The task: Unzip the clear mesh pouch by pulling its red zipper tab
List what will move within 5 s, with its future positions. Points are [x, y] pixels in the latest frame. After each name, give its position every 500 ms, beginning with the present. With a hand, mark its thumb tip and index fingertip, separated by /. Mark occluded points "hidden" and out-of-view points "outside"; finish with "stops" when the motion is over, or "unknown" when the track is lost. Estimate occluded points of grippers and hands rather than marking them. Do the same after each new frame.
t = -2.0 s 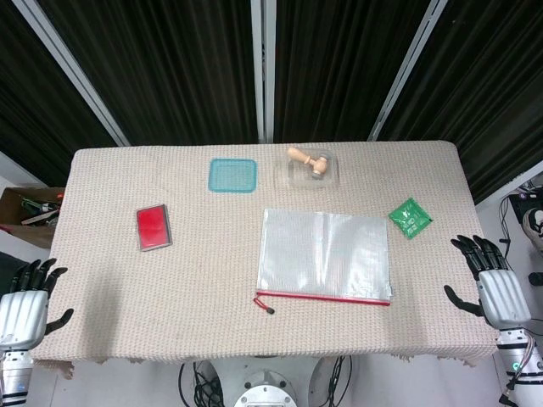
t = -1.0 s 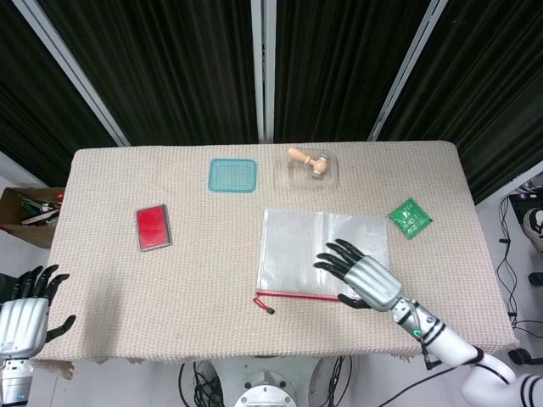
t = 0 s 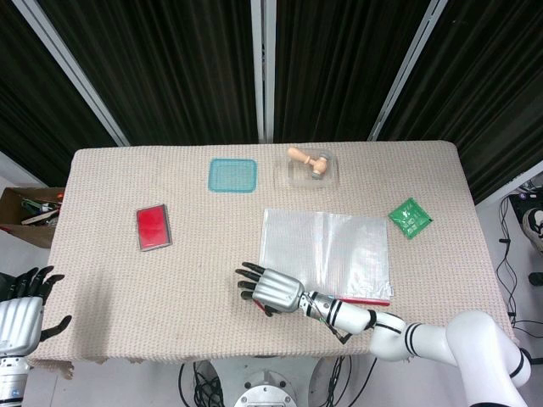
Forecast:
clear mesh pouch with red zipper: [324, 256] [324, 256] [324, 256] [324, 256] [324, 256] [319, 259] [302, 263] [293, 265] stops
left robot hand: [70, 317]/[64, 276] [70, 318]/[63, 277] [70, 318]/[63, 277] [71, 319]/[64, 278] [79, 316]/[73, 276] [116, 304]/[115, 263] [171, 290]/[177, 251] [206, 291]/[214, 255] [229, 291]/[235, 263] [235, 289]/[237, 268] [234, 287]/[236, 272]
right robot hand: [269, 314]/[242, 295] [262, 319]/[239, 300] [262, 319]/[240, 302] [261, 318]/[242, 302] [259, 316]/[241, 302] [249, 307]/[237, 298] [234, 297]/[222, 287] [225, 294]/[213, 283] [223, 290]/[211, 279] stops

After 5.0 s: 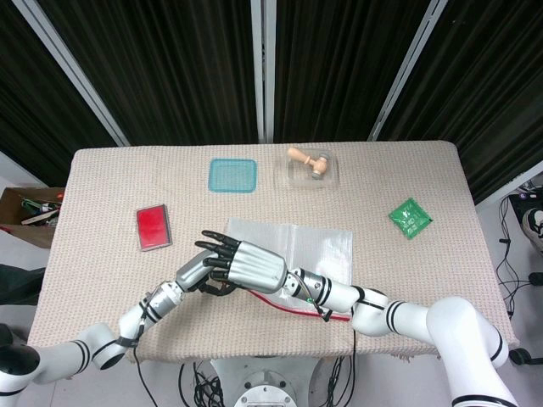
clear mesh pouch with red zipper: [289, 265] [284, 265] [281, 267] [278, 267] [277, 271] [274, 270] [268, 264] [263, 258] [257, 251] [253, 245] [253, 247]
left robot hand: [234, 287]/[236, 272] [227, 288]/[229, 269] [223, 282]/[224, 268] [219, 279]/[220, 269] [214, 273]/[216, 265] [211, 266]/[211, 259] [208, 258]/[207, 252] [201, 248]/[199, 241] [193, 238]/[190, 232] [186, 233]/[184, 226] [188, 238]/[186, 231]
right robot hand: [224, 287]/[211, 276] [229, 291]/[218, 282] [230, 287]/[224, 281] [229, 287]/[226, 282] [229, 287]/[227, 283] [232, 289]/[231, 286] [239, 294]/[237, 292] [257, 305]/[255, 304] [285, 314]/[285, 312] [301, 318]/[302, 316] [307, 322]/[305, 315]

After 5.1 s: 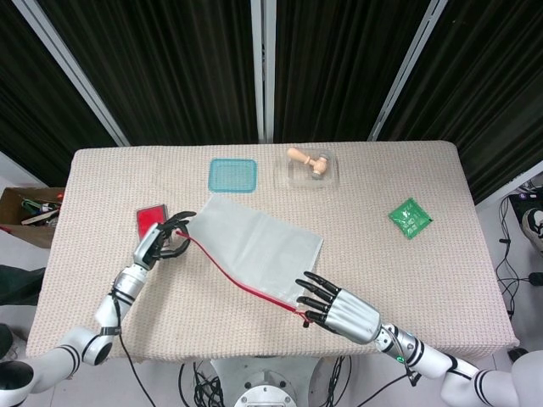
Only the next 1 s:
left robot hand: [188, 240]/[187, 232] [178, 261]/[182, 228] [81, 270]/[76, 229]
right robot hand: [308, 322]/[305, 315] [322, 306]/[290, 273] [399, 262]/[391, 217]

